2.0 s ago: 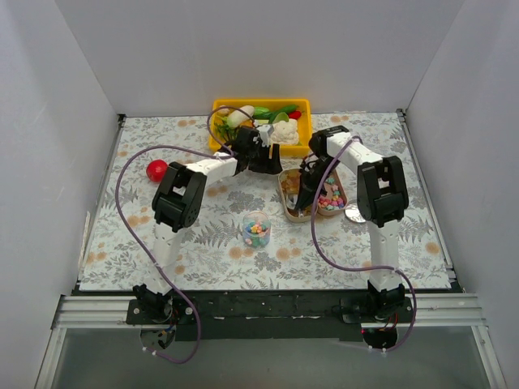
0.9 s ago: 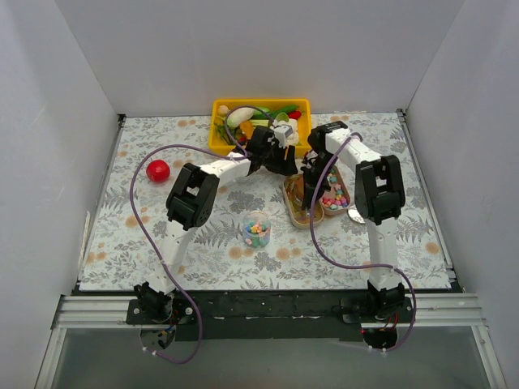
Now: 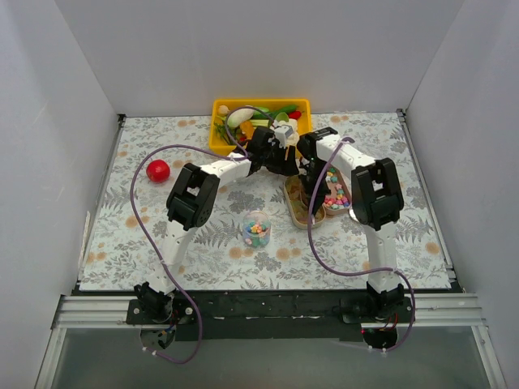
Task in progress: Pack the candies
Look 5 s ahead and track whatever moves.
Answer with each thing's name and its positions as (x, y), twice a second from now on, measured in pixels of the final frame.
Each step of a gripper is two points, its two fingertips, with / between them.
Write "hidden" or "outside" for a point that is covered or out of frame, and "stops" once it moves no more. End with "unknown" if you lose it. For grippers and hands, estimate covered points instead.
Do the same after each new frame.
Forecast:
metal scoop: (307, 196) (309, 184) (299, 190) (286, 202) (273, 214) (268, 218) (266, 229) (263, 241) stops
robot's left gripper: (288, 170)/(299, 174) (284, 172)/(298, 174) (267, 158)/(289, 159) (235, 165)/(257, 165) (240, 189)/(257, 189) (243, 195)/(258, 194) (239, 212)/(253, 210) (237, 218)/(252, 216) (230, 200)/(249, 199) (220, 186)/(242, 184) (218, 186)/(241, 184)
robot's right gripper: (313, 215)/(313, 215) (313, 203)/(313, 203) (305, 206)/(305, 206) (295, 226)/(295, 226) (282, 234)/(282, 234) (277, 235)/(277, 235) (277, 245)/(277, 245) (274, 258)/(274, 258) (272, 252)/(272, 252) (268, 247)/(268, 247) (269, 248)/(269, 248)

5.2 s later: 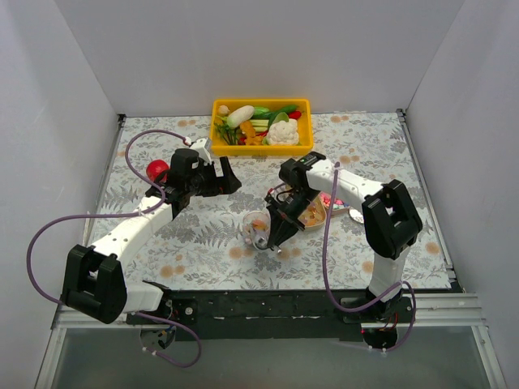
metal scoop: (260, 239) (275, 206) (308, 204) (316, 210) (309, 209) (302, 208) (300, 210) (303, 214) (305, 216) (306, 217) (307, 210)
robot's left gripper: (218, 186)/(241, 183) (217, 184)/(242, 182) (220, 178)/(244, 176) (223, 179)/(247, 177) (246, 177)/(268, 178) (280, 189)/(300, 196) (279, 193)/(299, 199) (276, 186)/(298, 192) (271, 168)/(295, 174) (268, 167)/(292, 173) (265, 171)/(290, 176)
robot's right gripper: (270, 248)/(270, 248) (270, 222)/(270, 222) (314, 225)/(314, 225) (330, 225)/(330, 225) (315, 229)/(315, 229) (308, 221)/(308, 221) (305, 217)/(305, 217) (310, 223)/(310, 223) (314, 224)/(314, 224) (316, 227)/(316, 227) (315, 218)/(315, 218)

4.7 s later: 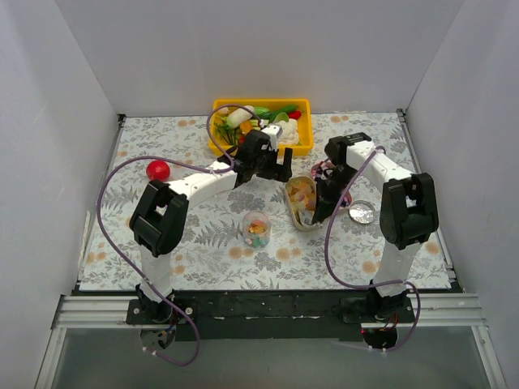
metal scoop: (307, 216) (308, 204) (307, 199) (303, 202) (303, 201) (302, 198) (302, 196) (302, 197) (304, 202) stops
robot's left gripper: (267, 168)/(291, 174) (266, 163)/(291, 168) (274, 167)/(298, 169) (279, 169)/(301, 172) (280, 174)/(300, 178) (278, 172)/(296, 172) (275, 158)/(291, 155) (286, 168)/(302, 168) (290, 176)/(298, 178) stops
robot's right gripper: (316, 224)/(316, 224) (315, 212)/(315, 212) (314, 208)/(314, 208) (310, 215)/(310, 215) (309, 211)/(309, 211) (309, 208)/(309, 208) (310, 208)/(310, 208) (308, 210)/(308, 210) (312, 216)/(312, 216) stops

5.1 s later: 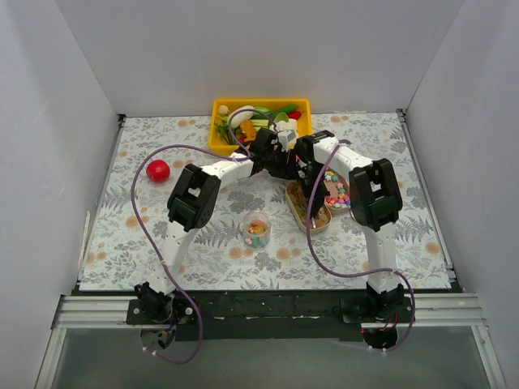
metal scoop: (307, 203) (308, 199) (312, 182) (289, 205) (267, 226) (264, 228) (263, 231) (264, 233) (267, 241) (263, 235) (262, 240)
robot's left gripper: (292, 178)/(300, 180) (292, 180)/(301, 181) (279, 175)/(297, 176) (242, 168)/(267, 168) (232, 191)/(254, 192) (237, 205)/(255, 207) (236, 216)/(253, 216) (235, 223)/(251, 222) (234, 213)/(252, 211) (229, 192)/(250, 191) (227, 191)/(248, 190)
robot's right gripper: (313, 217)/(313, 217) (313, 216)/(313, 216) (316, 197)/(316, 197) (295, 226)/(295, 226) (278, 245)/(278, 245) (274, 244)/(274, 244) (272, 245)/(272, 245) (276, 239)/(276, 239) (278, 248)/(278, 248) (273, 241)/(273, 241) (274, 246)/(274, 246)

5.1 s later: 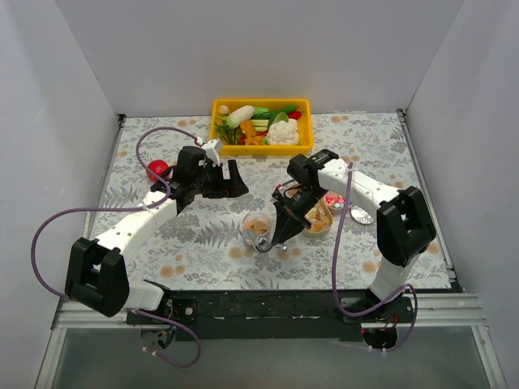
metal scoop: (262, 242) (271, 211) (336, 181) (377, 162) (378, 162) (378, 162) (378, 162) stops
round silver lid: (363, 212) (363, 212) (363, 212) (363, 212) (363, 212) (363, 212) (365, 210) (368, 207) (369, 206) (365, 208) (361, 198)
robot's left gripper: (227, 190)/(248, 189) (225, 191)/(248, 190) (222, 188)/(246, 186) (221, 188)/(246, 186) (221, 189)/(247, 186) (223, 187)/(247, 185) (223, 185)/(247, 184) (223, 185)/(247, 184) (223, 185)/(247, 184) (223, 185)/(247, 184) (224, 181)/(249, 179)
robot's right gripper: (273, 245)/(273, 245) (280, 217)/(280, 217) (357, 182)/(357, 182) (373, 175)/(373, 175) (372, 174)/(391, 179) (366, 223)/(372, 226) (367, 219)/(372, 221) (367, 218)/(377, 225) (371, 211)/(379, 217) (375, 215)/(379, 218) (373, 212)/(373, 212)

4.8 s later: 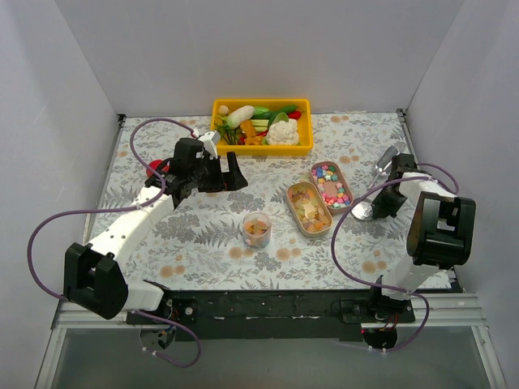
round silver lid: (363, 210) (358, 174) (300, 174) (282, 173) (274, 172) (267, 172) (260, 172) (261, 171) (261, 172) (259, 176) (263, 195)
robot's left gripper: (223, 185)/(248, 183) (235, 170)/(257, 169) (263, 163)/(277, 160) (275, 166)/(283, 166) (274, 164)/(276, 165) (265, 157)/(268, 161) (258, 173)/(261, 177) (259, 170)/(262, 173) (261, 172)/(264, 176) (245, 160)/(271, 187) (225, 142)/(258, 154)
robot's right gripper: (375, 217)/(375, 217) (372, 181)/(372, 181) (312, 174)/(312, 174) (294, 170)/(294, 170) (284, 161)/(294, 161) (283, 164)/(295, 175) (284, 165)/(292, 181) (276, 159)/(284, 173) (265, 165)/(267, 169) (266, 170)/(266, 170) (273, 183)/(273, 183)

